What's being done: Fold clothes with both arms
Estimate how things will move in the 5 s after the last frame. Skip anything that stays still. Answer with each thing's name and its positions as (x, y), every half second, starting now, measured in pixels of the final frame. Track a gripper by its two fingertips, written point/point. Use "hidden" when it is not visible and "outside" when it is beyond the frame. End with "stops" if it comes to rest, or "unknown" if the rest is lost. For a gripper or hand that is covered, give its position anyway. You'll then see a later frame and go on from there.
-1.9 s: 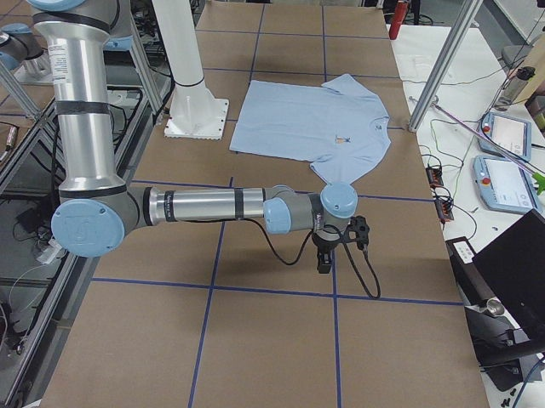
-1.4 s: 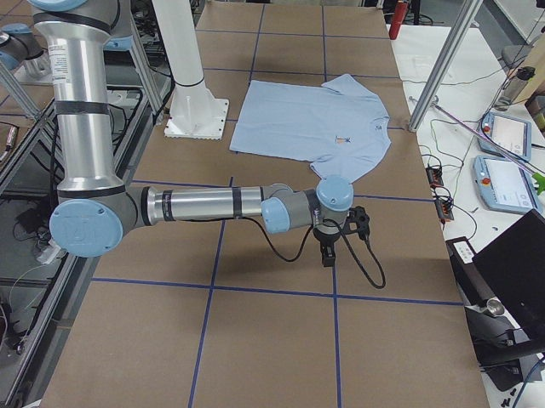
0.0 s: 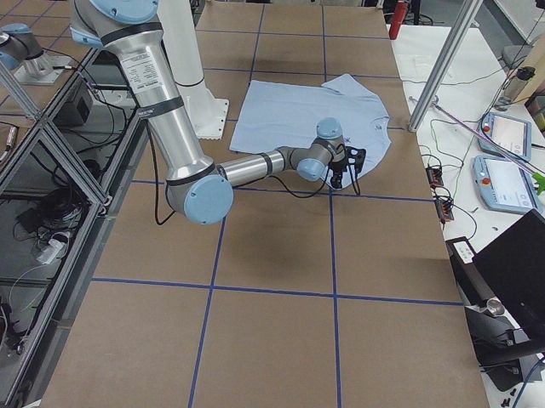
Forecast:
robot's left gripper: outside/(312, 3) outside/(312, 3) outside/(312, 3) outside/(312, 3) outside/(312, 3) outside/(313, 3) (334, 6)/(331, 10) (346, 40)/(344, 44) (349, 60)/(349, 64) (348, 68)/(348, 72) (346, 74)/(346, 77)
robot's right gripper: (344, 171)/(339, 188) (344, 178)/(342, 189) (343, 183)/(341, 191) (341, 183)/(341, 183) (350, 147)/(350, 147) (349, 130)/(349, 130) (348, 115)/(345, 129) (345, 117)/(341, 134) (338, 124)/(334, 143) (337, 128)/(334, 146) (337, 133)/(334, 152)

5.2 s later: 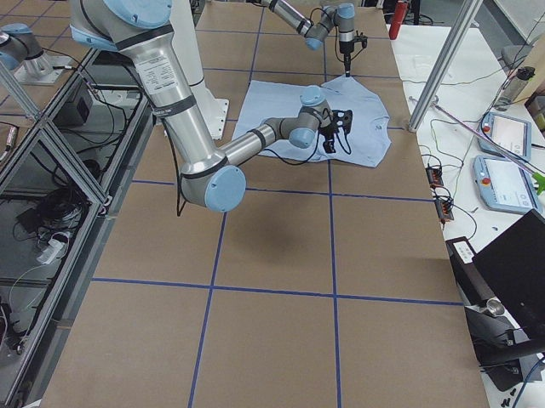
robot's left gripper: (346, 75)/(346, 78) (351, 78)/(351, 78) (351, 91)/(351, 91) (347, 99)/(347, 99) (338, 93)/(340, 95) (322, 79)/(323, 80) (310, 70)/(311, 71) (306, 72)/(308, 73) stops
robot's right gripper: (337, 133)/(334, 152) (337, 133)/(334, 151) (335, 133)/(333, 152) (336, 135)/(333, 153) (329, 123)/(325, 142) (286, 112)/(276, 128) (254, 123)/(242, 136) (248, 132)/(234, 143) (238, 140)/(226, 149) (235, 144)/(229, 149) (232, 145)/(232, 145)

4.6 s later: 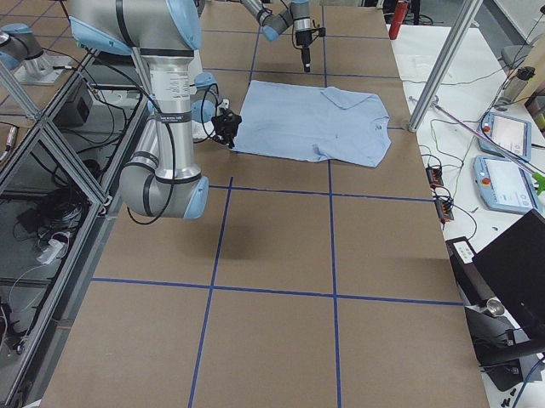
light blue t-shirt: (313, 124) (313, 124) (313, 124) (313, 124) (313, 124) (311, 123) (299, 122) (303, 123) (316, 125) (327, 125) (332, 124)
robot's left gripper: (306, 73)/(307, 73) (300, 70)/(302, 70) (273, 73)/(274, 76) (255, 80)/(257, 86) (252, 81)/(253, 86) (251, 83)/(251, 83) (233, 79)/(233, 79) (240, 75)/(240, 75) (291, 75)/(291, 75) (326, 81)/(326, 81) (340, 85)/(340, 85)
robot's right gripper: (234, 146)/(230, 149) (233, 143)/(233, 143) (237, 137)/(237, 137) (237, 136)/(237, 136) (237, 137)/(236, 137) (236, 137)/(236, 137) (223, 142)/(223, 143) (238, 137)/(238, 137) (291, 144)/(291, 144) (338, 153)/(338, 153) (354, 154)/(354, 154)

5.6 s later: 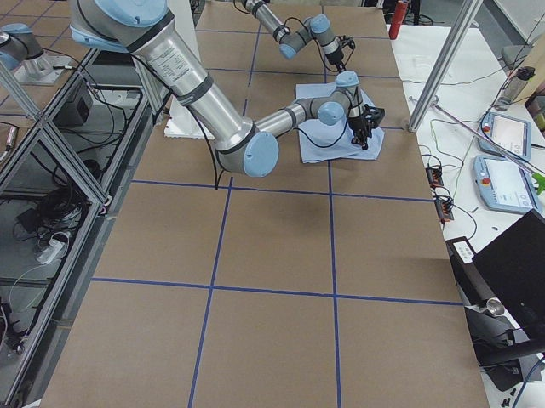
light blue t-shirt: (337, 123) (338, 123) (339, 123) (340, 123) (340, 123) (340, 123) (340, 123) (339, 124) (330, 128) (294, 141) (266, 150)
robot's left gripper: (347, 81)/(347, 81) (351, 77)/(351, 78) (351, 78)/(351, 79) (353, 75)/(354, 76) (358, 71)/(359, 72) (358, 70)/(360, 71) (358, 70)/(360, 72) (358, 70)/(360, 72) (359, 71)/(360, 72) (349, 76)/(350, 77) (322, 83)/(323, 83)
robot's right gripper: (365, 149)/(365, 149) (370, 147)/(370, 147) (372, 148)/(371, 149) (372, 140)/(366, 151) (339, 144)/(332, 158) (325, 152)/(316, 165) (318, 153)/(310, 164) (312, 160)/(310, 161) (297, 159)/(297, 159) (238, 152)/(238, 152) (208, 144)/(204, 149)

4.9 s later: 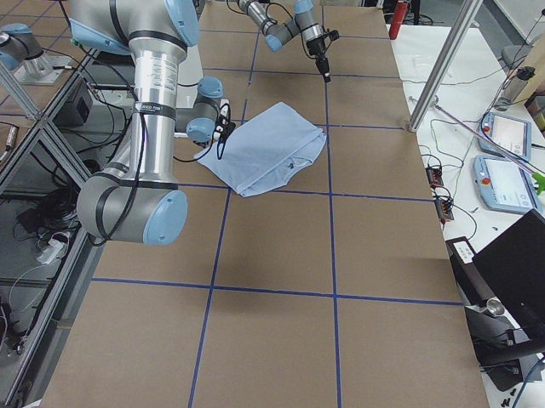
light blue t-shirt: (266, 150) (266, 150) (266, 150) (266, 150) (266, 150) (266, 150) (266, 150) (267, 149) (285, 138) (300, 130) (310, 128)
robot's left gripper: (328, 82)/(329, 82) (301, 86)/(303, 86) (282, 97)/(284, 98) (279, 101)/(282, 103) (280, 102)/(282, 104) (279, 103)/(282, 105) (279, 104)/(281, 106) (284, 103)/(284, 103) (309, 90)/(309, 90) (346, 94)/(346, 94) (367, 91)/(367, 91)
robot's right gripper: (206, 144)/(205, 146) (240, 137)/(228, 150) (293, 142)/(280, 158) (298, 147)/(286, 164) (299, 149)/(286, 165) (299, 149)/(286, 165) (299, 149)/(286, 166) (300, 149)/(287, 165) (300, 149)/(287, 165) (303, 144)/(291, 160) (304, 135)/(293, 152)

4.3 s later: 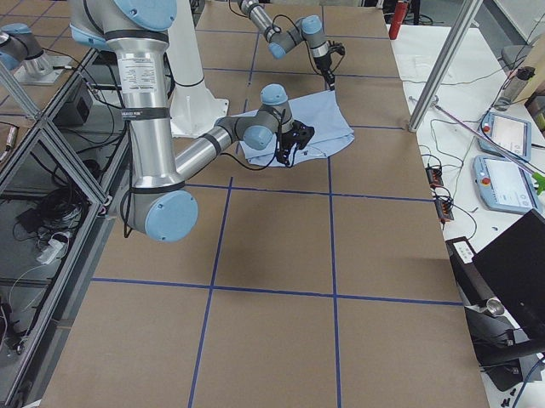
light blue t-shirt: (296, 131) (306, 129) (316, 126) (319, 126) stops
robot's left gripper: (331, 90)/(332, 91) (363, 93)/(364, 93) (364, 87)/(366, 88) (353, 85)/(355, 86) (350, 85)/(353, 86) (349, 86)/(351, 88) (346, 89)/(348, 90) (344, 90)/(346, 92) (342, 91)/(345, 93) (342, 91)/(344, 92) (340, 87)/(342, 89)
robot's right gripper: (301, 147)/(288, 164) (305, 138)/(293, 154) (299, 128)/(288, 144) (285, 115)/(279, 131) (276, 120)/(279, 134) (271, 127)/(276, 137) (266, 134)/(272, 142) (272, 141)/(278, 150) (272, 152)/(280, 161) (281, 143)/(289, 152) (289, 130)/(288, 142)

